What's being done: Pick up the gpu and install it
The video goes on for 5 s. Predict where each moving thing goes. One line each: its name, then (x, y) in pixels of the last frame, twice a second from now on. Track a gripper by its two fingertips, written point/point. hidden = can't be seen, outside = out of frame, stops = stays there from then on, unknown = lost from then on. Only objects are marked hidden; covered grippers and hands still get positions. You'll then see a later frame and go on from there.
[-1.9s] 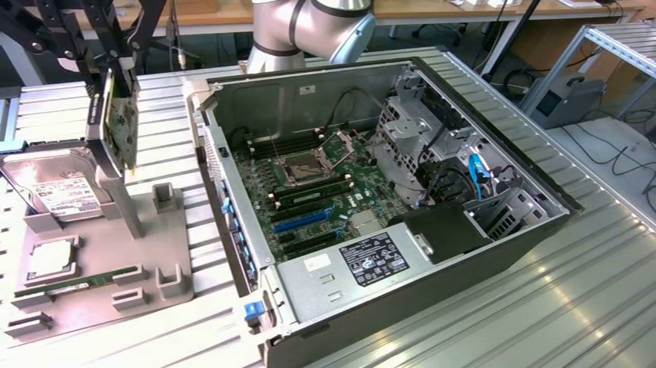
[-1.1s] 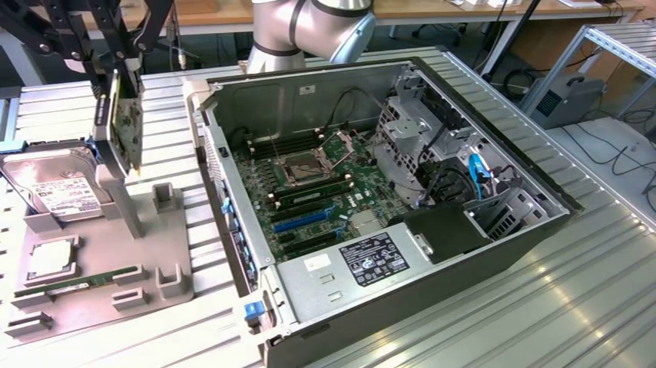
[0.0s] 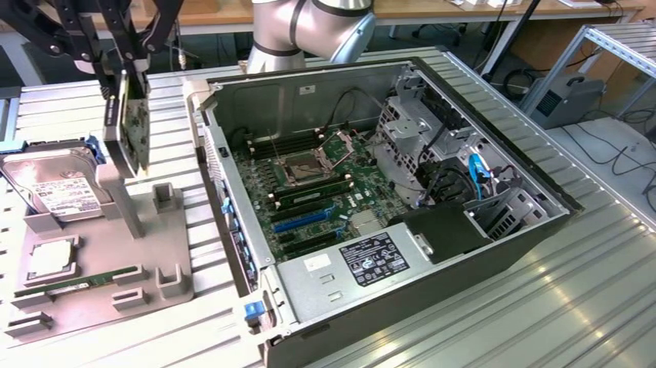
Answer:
graphics card: (127, 121) (134, 120) (142, 120) (149, 120) (153, 120) (155, 120) (158, 120) (161, 121) (163, 121) (166, 121) (169, 122)
gripper: (138, 93)/(117, 94) (143, 93)/(121, 94) (150, 93)/(129, 94) (159, 93)/(138, 94) (163, 93)/(142, 94) (165, 94)/(144, 95) (168, 95)/(147, 96) (171, 96)/(150, 98) (172, 97)/(152, 98) stops

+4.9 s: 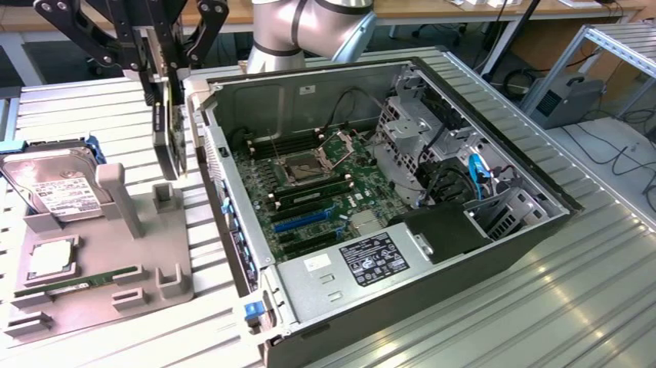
graphics card: (168, 122) (171, 122) (174, 123) (177, 123) (179, 123) (181, 124) (183, 124) (186, 125) (189, 126) (192, 126) (194, 126)
gripper: (177, 99)/(156, 100) (180, 99)/(160, 101) (182, 100)/(162, 101) (184, 101)/(165, 102) (187, 102)/(167, 103) (189, 102)/(170, 104) (191, 103)/(172, 104) (193, 104)/(174, 105) (195, 105)/(176, 106) (199, 106)/(180, 107) (202, 107)/(183, 108)

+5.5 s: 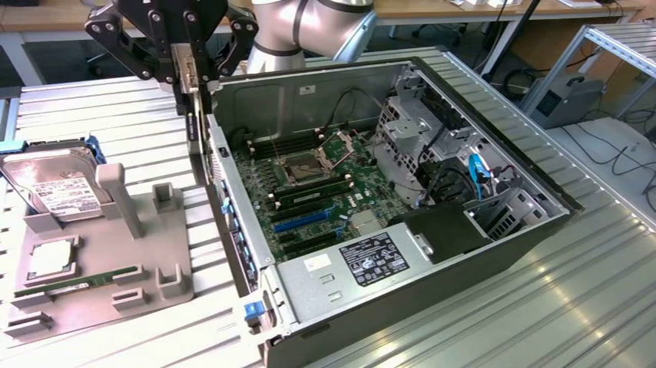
graphics card: (197, 127) (199, 127) (202, 128) (204, 128) (207, 129) (211, 130) (213, 130) (216, 131) (219, 132) (222, 132) (225, 133)
gripper: (204, 108)/(186, 109) (207, 109)/(189, 110) (209, 110)/(191, 111) (212, 110)/(194, 112) (214, 111)/(196, 113) (217, 112)/(199, 113) (220, 113)/(202, 114) (222, 113)/(204, 115) (224, 114)/(207, 115) (227, 115)/(210, 116) (230, 116)/(213, 117)

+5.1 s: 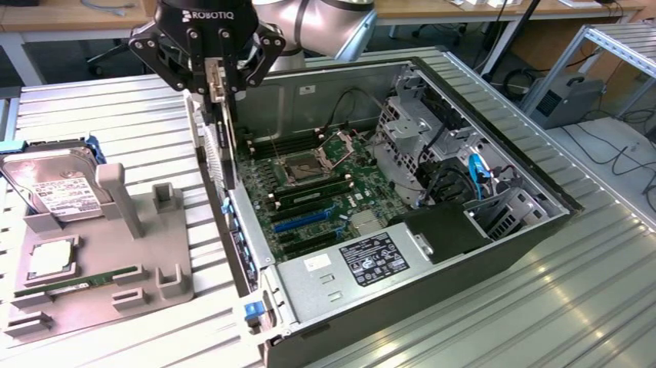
graphics card: (226, 133) (229, 133) (231, 134) (234, 135) (236, 135) (239, 136) (241, 136) (243, 137) (246, 138) (248, 139) (251, 139)
gripper: (230, 116)/(213, 117) (233, 117)/(216, 118) (236, 117)/(219, 119) (238, 118)/(221, 119) (241, 119)/(224, 120) (243, 119)/(227, 121) (245, 120)/(229, 121) (247, 121)/(231, 122) (249, 121)/(233, 123) stops

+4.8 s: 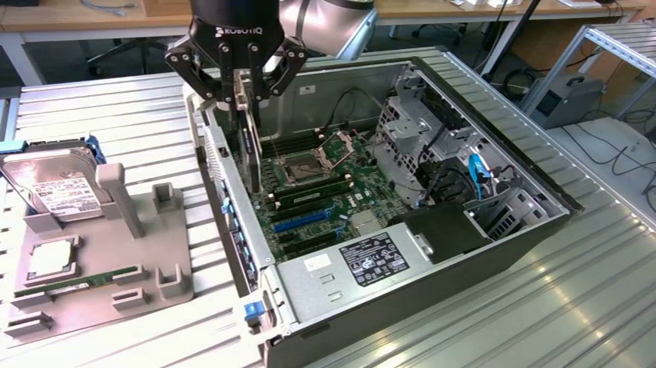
graphics card: (250, 139) (252, 139) (255, 141) (259, 141) (262, 142) (266, 143) (269, 144) (272, 144) (276, 145) (281, 146) (285, 147)
gripper: (253, 123)/(237, 124) (255, 123)/(239, 125) (257, 124)/(241, 125) (261, 125)/(245, 127) (263, 126)/(248, 127) (267, 127)/(252, 128) (270, 128)/(255, 129) (273, 128)/(258, 130) (277, 129)/(263, 130) (282, 129)/(267, 130) (287, 129)/(272, 131)

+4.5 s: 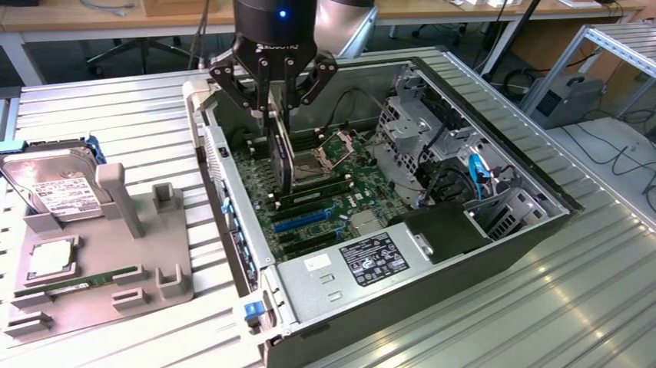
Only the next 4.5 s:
graphics card: (281, 146) (285, 147) (289, 147) (292, 148) (295, 148) (298, 148) (301, 149) (304, 149) (307, 150) (310, 150)
gripper: (282, 129)/(267, 130) (287, 129)/(272, 131) (290, 130)/(276, 131) (293, 130)/(279, 131) (296, 130)/(282, 132) (299, 131)/(285, 132) (301, 131)/(287, 133) (304, 132)/(290, 133) (308, 133)/(294, 134) (311, 133)/(297, 134)

